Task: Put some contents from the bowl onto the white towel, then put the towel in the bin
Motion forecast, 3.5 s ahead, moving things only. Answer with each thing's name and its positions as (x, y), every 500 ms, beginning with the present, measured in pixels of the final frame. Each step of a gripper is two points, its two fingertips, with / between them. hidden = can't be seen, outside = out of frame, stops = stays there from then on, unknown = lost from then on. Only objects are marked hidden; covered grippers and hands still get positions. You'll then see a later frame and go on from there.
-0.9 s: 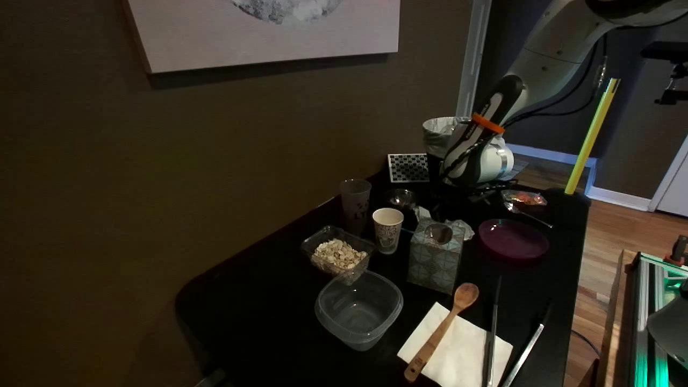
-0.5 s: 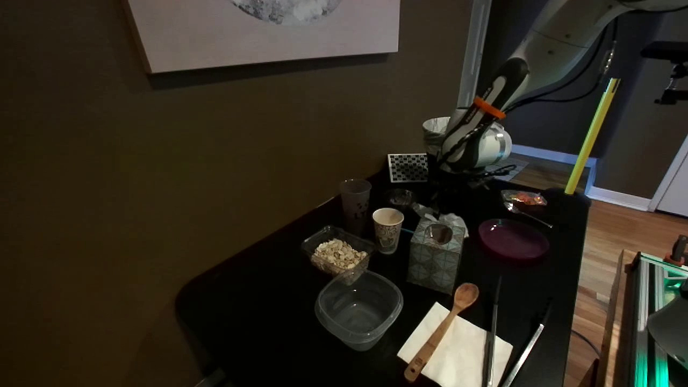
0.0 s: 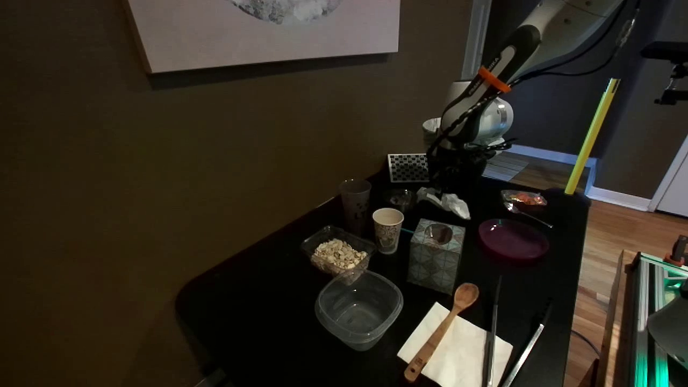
crumpled white paper towel: (444, 202) (442, 185) (447, 148) (456, 116) (463, 108) hidden hidden hidden
gripper: (439, 198)/(438, 198) (438, 181)/(437, 182) (442, 146)/(442, 147) (456, 103)/(455, 104) (465, 106)/(464, 106) (465, 112)/(462, 114) (458, 95)/(449, 103) (462, 74)/(451, 83)

